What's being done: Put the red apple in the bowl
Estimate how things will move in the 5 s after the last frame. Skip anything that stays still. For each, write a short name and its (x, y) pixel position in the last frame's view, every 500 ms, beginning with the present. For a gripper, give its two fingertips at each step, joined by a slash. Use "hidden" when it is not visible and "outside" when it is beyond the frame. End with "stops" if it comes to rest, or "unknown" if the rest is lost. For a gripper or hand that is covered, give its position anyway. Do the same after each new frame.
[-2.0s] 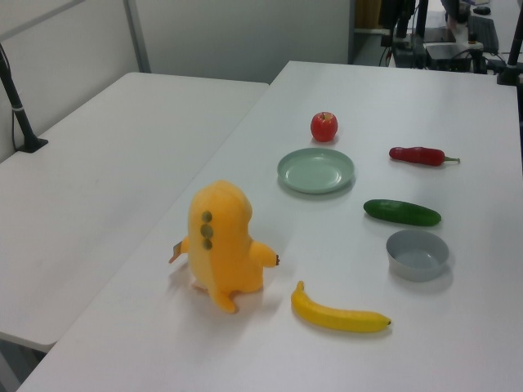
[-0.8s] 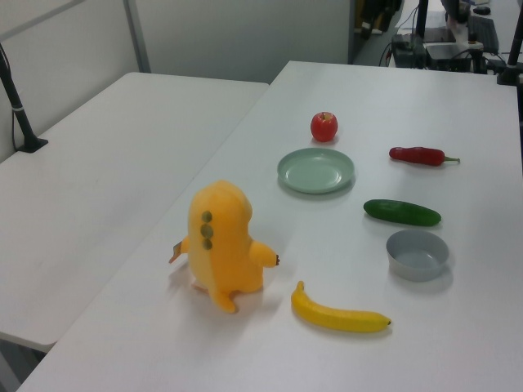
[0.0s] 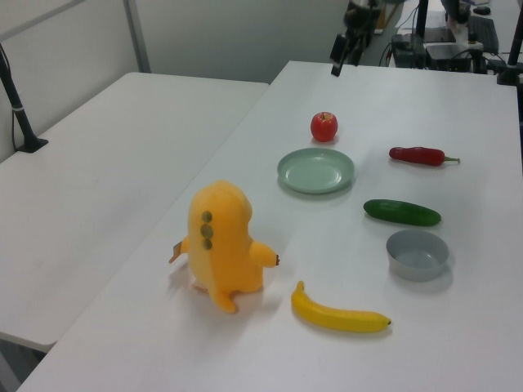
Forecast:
red apple: (324, 127) (324, 127) (324, 127) (324, 127) (324, 127) (324, 127) (324, 127) (323, 126) (319, 114) (312, 99) (318, 100)
gripper: (353, 66)/(336, 76) (339, 81)/(322, 94) (332, 94)/(320, 111) (332, 97)/(325, 116) (330, 105)/(326, 125) (328, 108)/(324, 129) (328, 113)/(325, 133) (327, 117)/(325, 133) (323, 106)/(320, 122) (315, 89)/(310, 105) (323, 91)/(318, 106)

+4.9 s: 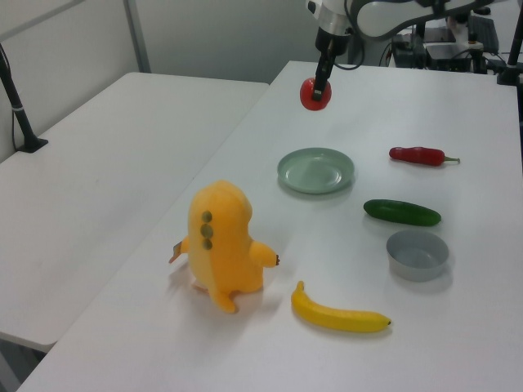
red apple: (315, 94) (326, 116) (360, 144) (390, 171) (413, 199) (418, 225) (417, 239) (418, 249) stops
gripper: (321, 85)/(317, 100) (332, 106)/(326, 121) (364, 134)/(362, 151) (393, 155)/(396, 174) (412, 183)/(419, 204) (415, 210)/(425, 232) (413, 225)/(423, 248) (410, 219)/(423, 248) (399, 205)/(410, 233) (373, 140)/(370, 162) (375, 84)/(363, 101)

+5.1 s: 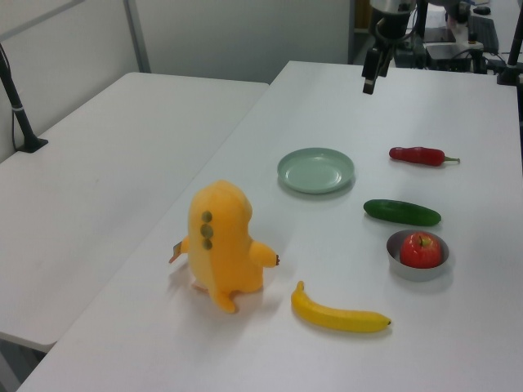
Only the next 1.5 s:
gripper: (381, 77)/(368, 94) (390, 69)/(375, 83) stops

